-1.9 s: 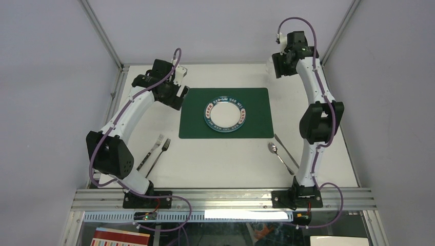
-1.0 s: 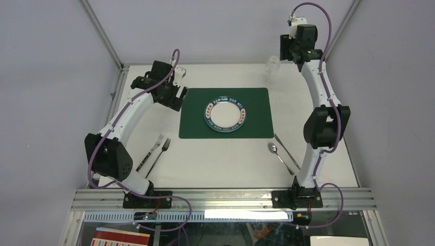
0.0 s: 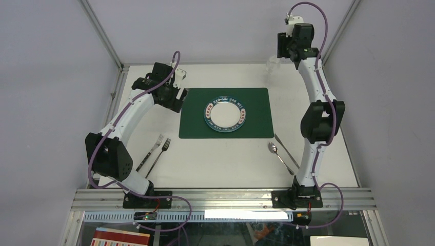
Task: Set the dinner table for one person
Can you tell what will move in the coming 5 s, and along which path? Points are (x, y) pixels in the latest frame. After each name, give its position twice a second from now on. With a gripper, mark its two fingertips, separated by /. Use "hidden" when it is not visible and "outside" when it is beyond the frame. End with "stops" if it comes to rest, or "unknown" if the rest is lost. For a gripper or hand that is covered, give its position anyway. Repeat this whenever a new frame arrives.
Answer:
clear wine glass: (271, 71) (271, 71) (271, 71) (272, 71) (271, 72) (270, 74) (269, 75) (262, 85) (258, 92) stops
robot's right gripper: (279, 51)/(290, 50) (277, 57)/(287, 56) (279, 61)/(283, 61) (282, 61)/(282, 61) (290, 52)/(291, 52) (286, 59)/(287, 59) (281, 61)/(281, 61) (272, 75)/(272, 75) (267, 80)/(267, 80) (265, 79)/(266, 79) (264, 77)/(265, 77)

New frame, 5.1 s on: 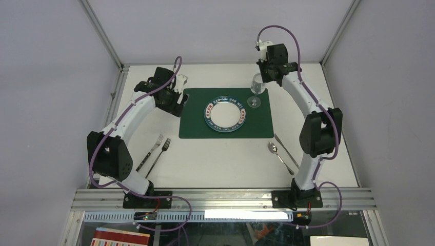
robot's left gripper: (165, 107)/(180, 114) (165, 107)/(180, 114) (165, 107)/(180, 114) (161, 107)/(177, 116) (145, 124)/(161, 136) (144, 138)/(159, 150) (138, 146)/(152, 155) (142, 151)/(155, 160) (141, 153)/(154, 162) stops
robot's right gripper: (264, 77)/(264, 77) (261, 77)/(266, 75) (258, 73)/(270, 69) (276, 80)/(289, 75) (290, 148)/(300, 141) (287, 155)/(296, 149) (286, 155)/(295, 150) (286, 156)/(293, 151) (285, 160)/(292, 155) stops

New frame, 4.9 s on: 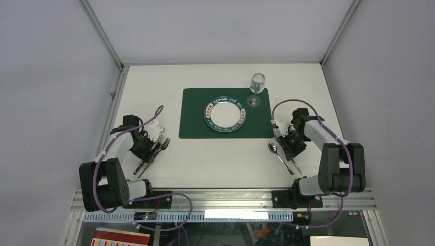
fork with wide handle: (150, 153) (150, 153) (150, 153) (150, 153) (148, 152) (144, 151) (143, 145) (147, 141) (160, 129) (175, 118) (182, 114)
silver table knife: (288, 154) (289, 154) (289, 154) (289, 154) (289, 154) (290, 154) (289, 144) (291, 142) (285, 133) (275, 127) (268, 121)
robot's left gripper: (142, 155)/(152, 162) (144, 155)/(151, 160) (142, 147)/(154, 156) (141, 146)/(152, 154) (142, 148)/(150, 152) (145, 151)/(146, 152) (144, 144)/(145, 145) (148, 141)/(150, 142) (160, 129)/(161, 130) (176, 117)/(177, 118) (181, 114)/(183, 115)
robot's right gripper: (288, 159)/(292, 157) (291, 157)/(291, 157) (290, 158)/(292, 157) (290, 158)/(292, 157) (291, 158)/(292, 157) (292, 157)/(292, 157) (292, 150)/(292, 150) (295, 148)/(295, 148) (288, 137)/(288, 137) (278, 131)/(278, 131) (271, 124)/(271, 124)

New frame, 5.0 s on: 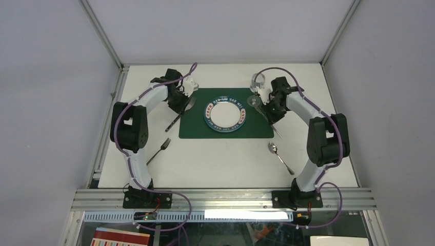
fork with wide handle: (182, 113) (188, 112) (194, 111) (197, 111) (195, 111) (193, 115) stops
silver table knife: (268, 120) (264, 118) (259, 117) stops
robot's left gripper: (182, 114)/(183, 115) (188, 113)/(189, 114) (194, 111)/(195, 112) (197, 112)/(198, 113) (195, 113)/(197, 114) (193, 115)/(195, 116) (192, 114)/(196, 116) (185, 102)/(192, 108) (150, 133)/(162, 144) (148, 145)/(161, 157) (150, 144)/(162, 156)
robot's right gripper: (270, 124)/(270, 124) (265, 122)/(265, 122) (262, 120)/(262, 120) (259, 120)/(259, 120) (260, 119)/(260, 119) (263, 120)/(263, 120) (262, 120)/(264, 119) (265, 115)/(267, 113) (277, 157)/(282, 153) (280, 162)/(284, 157) (278, 160)/(282, 156)

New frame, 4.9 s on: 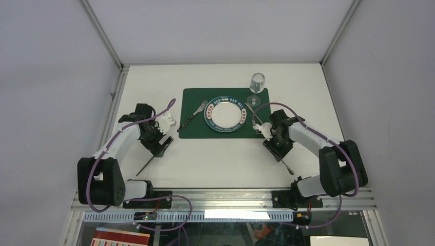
fork with thin handle: (156, 155) (156, 155) (154, 154) (153, 149) (157, 137) (171, 127) (179, 125) stops
silver spoon: (280, 158) (280, 158) (280, 157) (281, 156) (280, 151) stops
robot's left gripper: (150, 144)/(162, 156) (150, 147)/(162, 158) (152, 149)/(161, 158) (155, 152)/(155, 152) (158, 132)/(159, 133) (177, 124)/(178, 125) (181, 123)/(182, 124) (180, 125)/(180, 125) stops
robot's right gripper: (278, 160)/(282, 156) (278, 160)/(282, 156) (279, 159)/(281, 156) (281, 157)/(281, 157) (280, 149)/(280, 149) (272, 133)/(272, 133) (283, 150)/(286, 147) (280, 156)/(284, 151) (276, 151)/(280, 146) stops

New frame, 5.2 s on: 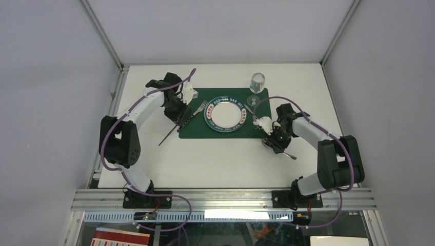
fork with thin handle: (177, 125) (177, 125) (176, 125) (178, 123) (184, 116) (188, 108) (189, 109) (190, 110) (191, 111) (194, 115) (194, 116)
robot's left gripper: (179, 124)/(179, 124) (179, 124)/(179, 124) (178, 125)/(179, 125) (180, 121)/(180, 122) (185, 117)/(185, 117) (191, 107)/(191, 107) (191, 105)/(191, 105) (192, 110)/(192, 110) (192, 110)/(193, 111) (196, 113)/(196, 113) (195, 114)/(196, 114)
robot's right gripper: (275, 153)/(278, 148) (277, 153)/(279, 150) (279, 150)/(279, 150) (281, 150)/(281, 150) (277, 146)/(281, 141) (281, 147)/(285, 142) (282, 149)/(287, 144) stops

